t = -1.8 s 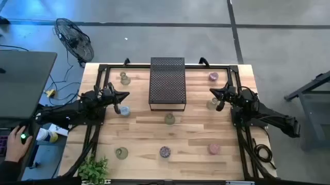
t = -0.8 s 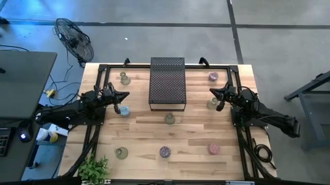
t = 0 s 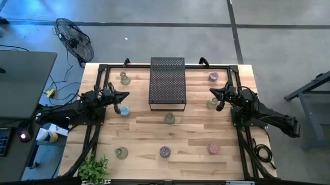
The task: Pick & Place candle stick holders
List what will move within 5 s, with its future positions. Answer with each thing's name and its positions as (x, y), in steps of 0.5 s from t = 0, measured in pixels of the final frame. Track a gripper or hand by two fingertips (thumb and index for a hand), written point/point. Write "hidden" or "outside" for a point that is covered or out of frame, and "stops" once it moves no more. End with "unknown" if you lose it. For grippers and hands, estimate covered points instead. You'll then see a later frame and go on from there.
glass candlestick holder: (212, 104) (212, 104) (212, 104) (212, 104) (212, 104) (212, 104) (212, 104) (212, 103) (211, 102) (211, 101) (207, 94)
robot's right gripper: (210, 90)/(210, 90) (210, 90)/(210, 90) (210, 89)/(210, 89) (214, 85)/(214, 85) (207, 86)/(207, 86) (200, 83)/(200, 83) (210, 94)/(210, 94) (215, 102)/(219, 99) (211, 104)/(217, 98) (205, 102)/(211, 96) (203, 100)/(208, 96)

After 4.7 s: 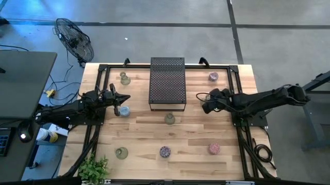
glass candlestick holder: (210, 100) (205, 90) (200, 81) (188, 64) (180, 56) (180, 57) (180, 59) stops
robot's right gripper: (205, 100)/(211, 96) (203, 99)/(207, 96) (200, 89)/(204, 86) (185, 59)/(189, 56) (177, 55)/(180, 52) (178, 56)/(181, 53) (177, 57)/(181, 54) (176, 58)/(180, 55) (175, 56)/(181, 50) (182, 56)/(186, 50) (196, 77)/(196, 76)

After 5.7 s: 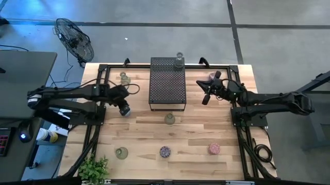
light blue candle tin: (124, 111) (124, 111) (124, 111) (125, 108) (127, 102) (145, 70) (160, 60) stops
hand on the left: outside outside outside outside outside outside (140, 179)/(136, 172) (139, 176)/(134, 169) (138, 175)/(134, 168) stops
robot's left gripper: (126, 102)/(129, 105) (123, 105)/(129, 115) (121, 106)/(127, 116) (123, 107)/(128, 114) (127, 94)/(132, 102) (145, 65)/(150, 72) (161, 59)/(166, 66) (156, 57)/(162, 64) stops

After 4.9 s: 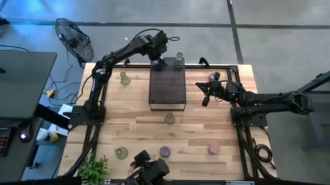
hand on the left: (138, 174)/(134, 165) (135, 175)/(130, 165) (126, 183)/(123, 176) outside outside outside outside outside outside outside outside
robot's left gripper: (155, 56)/(161, 64) (153, 56)/(158, 66) (151, 59)/(154, 68) (147, 61)/(149, 68) (141, 72)/(143, 76) (144, 74)/(145, 74) stops
robot's right gripper: (195, 83)/(195, 83) (195, 83)/(195, 83) (192, 72)/(192, 72) (183, 65)/(183, 65) (181, 65)/(181, 65) (182, 63)/(182, 63) (182, 61)/(182, 61) (181, 61)/(181, 61) (185, 60)/(185, 60) (183, 60)/(183, 60) (182, 60)/(182, 60)

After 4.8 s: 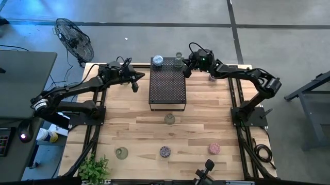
robot's left gripper: (145, 74)/(145, 74) (145, 74)/(145, 74) (143, 84)/(143, 84) (130, 112)/(130, 112) (122, 131)/(122, 137) (120, 141)/(118, 153) (121, 144)/(118, 156) (121, 149)/(119, 156) (122, 146)/(120, 155) (122, 147)/(120, 154) (131, 140)/(129, 146)
robot's right gripper: (182, 60)/(182, 60) (181, 61)/(181, 61) (185, 63)/(185, 63) (190, 81)/(190, 81) (190, 91)/(190, 91) (190, 92)/(190, 92) (190, 92)/(190, 92) (190, 92)/(190, 92) (190, 92)/(190, 92) (190, 92)/(190, 92) (191, 94)/(191, 94)

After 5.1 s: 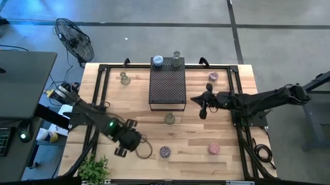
glass candlestick holder: hidden hidden hidden (154, 119) (154, 119) (155, 120) (157, 122) (171, 107) (184, 77) (180, 72) (176, 68)
robot's left gripper: (134, 137)/(132, 143) (151, 120)/(148, 126) (154, 115)/(151, 121) (156, 115)/(153, 121) (156, 115)/(153, 121) (157, 114)/(153, 122) (151, 108)/(149, 116) (142, 107)/(142, 109) (143, 97)/(143, 99) (144, 90)/(144, 91) (145, 90)/(145, 91)
robot's right gripper: (190, 99)/(190, 99) (176, 117)/(176, 116) (159, 123)/(160, 115) (152, 124)/(153, 114) (152, 123)/(152, 119) (152, 124)/(152, 120) (153, 125)/(153, 121) (167, 109)/(167, 105) (180, 76)/(182, 73) (175, 69)/(177, 66) (175, 67)/(177, 64)

